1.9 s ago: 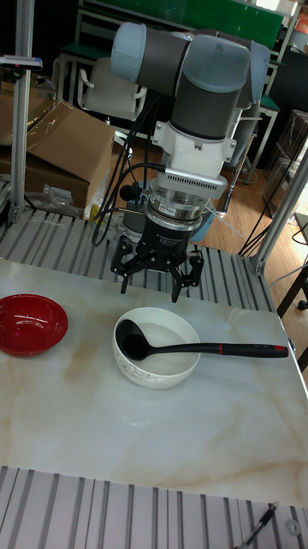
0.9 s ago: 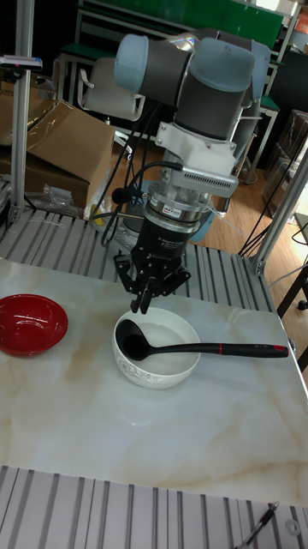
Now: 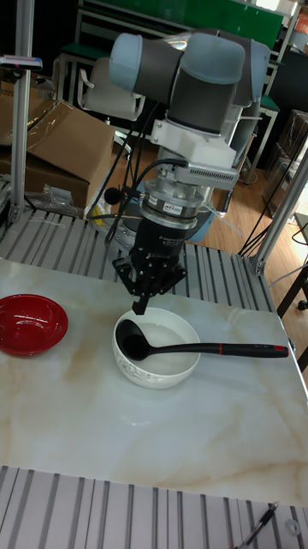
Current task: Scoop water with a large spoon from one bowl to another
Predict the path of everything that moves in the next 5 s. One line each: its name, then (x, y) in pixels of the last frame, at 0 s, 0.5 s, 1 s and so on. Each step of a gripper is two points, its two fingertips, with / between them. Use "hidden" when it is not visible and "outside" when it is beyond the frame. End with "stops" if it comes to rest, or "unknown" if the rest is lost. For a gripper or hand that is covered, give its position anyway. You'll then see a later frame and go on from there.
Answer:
black two-finger gripper: (136, 314)/(141, 315) (140, 314)/(151, 312) (147, 317)/(161, 312) (158, 324)/(173, 317) (171, 328)/(186, 320) (184, 333)/(198, 323) (198, 337)/(210, 326) (206, 340)/(217, 329) (212, 343)/(223, 331) stops

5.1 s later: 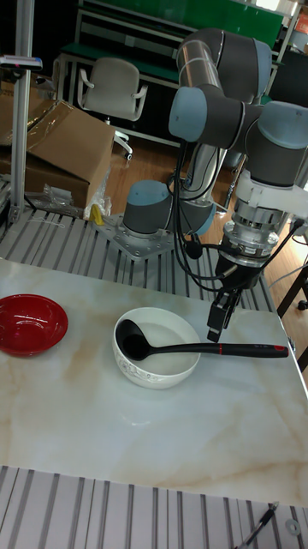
black two-finger gripper: (212, 342)/(223, 329) (216, 345)/(226, 332) (219, 349)/(229, 335) (223, 352)/(232, 339) (228, 355)/(237, 341) (234, 357)/(241, 343) (237, 359)/(243, 344) (239, 359)/(244, 344) (237, 358)/(242, 344) (235, 358)/(240, 344) (235, 357)/(239, 344)

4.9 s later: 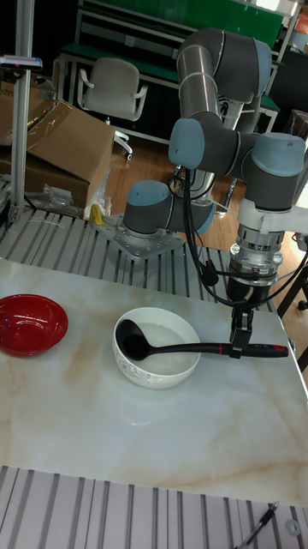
black ladle with red accents: (192, 345) (193, 343) (200, 342) (207, 340) (214, 338) (221, 335) (223, 332) (223, 330) (223, 329) (224, 330) (226, 331)
black two-finger gripper: (234, 357)/(239, 344) (236, 356)/(239, 346) (242, 355)/(245, 346) (250, 353)/(253, 344) (259, 349)/(260, 340) (267, 346)/(268, 337) (270, 343)/(271, 334) (269, 341)/(270, 332) (269, 340)/(271, 331) (271, 341)/(272, 331) (272, 341)/(273, 332)

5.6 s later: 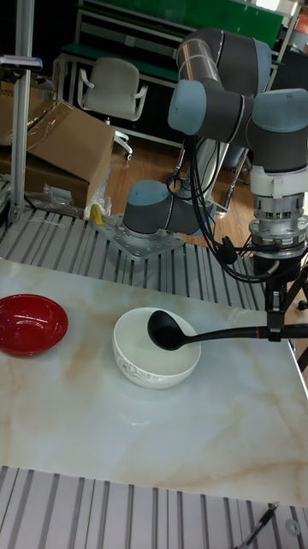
black ladle with red accents: (228, 331) (227, 331) (225, 329) (224, 329) (224, 329) (223, 329) (221, 328) (218, 327) (215, 326) (213, 324) (210, 323)
black two-finger gripper: (274, 341)/(275, 332) (273, 340)/(274, 331) (271, 339)/(273, 330) (270, 339)/(272, 330) (270, 339)/(271, 330) (270, 339)/(271, 330) (268, 338)/(269, 329) (264, 336)/(266, 328) (261, 335)/(263, 326) (259, 334)/(260, 325) (256, 332)/(258, 324)

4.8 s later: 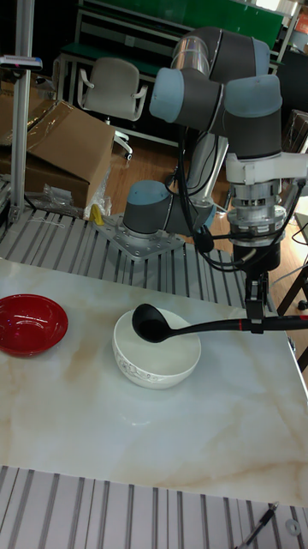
black ladle with red accents: (211, 324) (208, 321) (203, 319) (199, 316) (197, 315) (194, 314) (189, 312) (182, 310) (178, 308) (173, 308) (169, 307)
black two-finger gripper: (257, 333)/(259, 324) (253, 331)/(255, 322) (248, 328)/(251, 320) (244, 326)/(246, 317) (241, 325)/(244, 316) (238, 324)/(241, 315) (233, 322)/(236, 313) (226, 319)/(229, 311) (222, 318)/(225, 309) (217, 317)/(220, 309) (213, 316)/(216, 308)

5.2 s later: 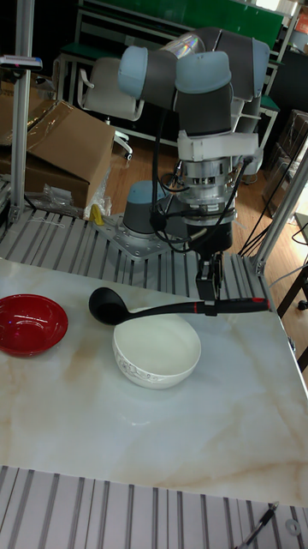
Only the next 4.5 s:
black ladle with red accents: (167, 307) (165, 307) (162, 308) (159, 308) (156, 307) (150, 306) (143, 305) (136, 304) (129, 304) (123, 304)
black two-finger gripper: (211, 316)/(214, 307) (208, 316)/(211, 307) (205, 316)/(208, 307) (202, 316)/(205, 307) (199, 316)/(203, 307) (193, 314)/(197, 305) (185, 312)/(189, 303) (178, 310)/(182, 302) (171, 310)/(176, 302) (165, 310)/(169, 302)

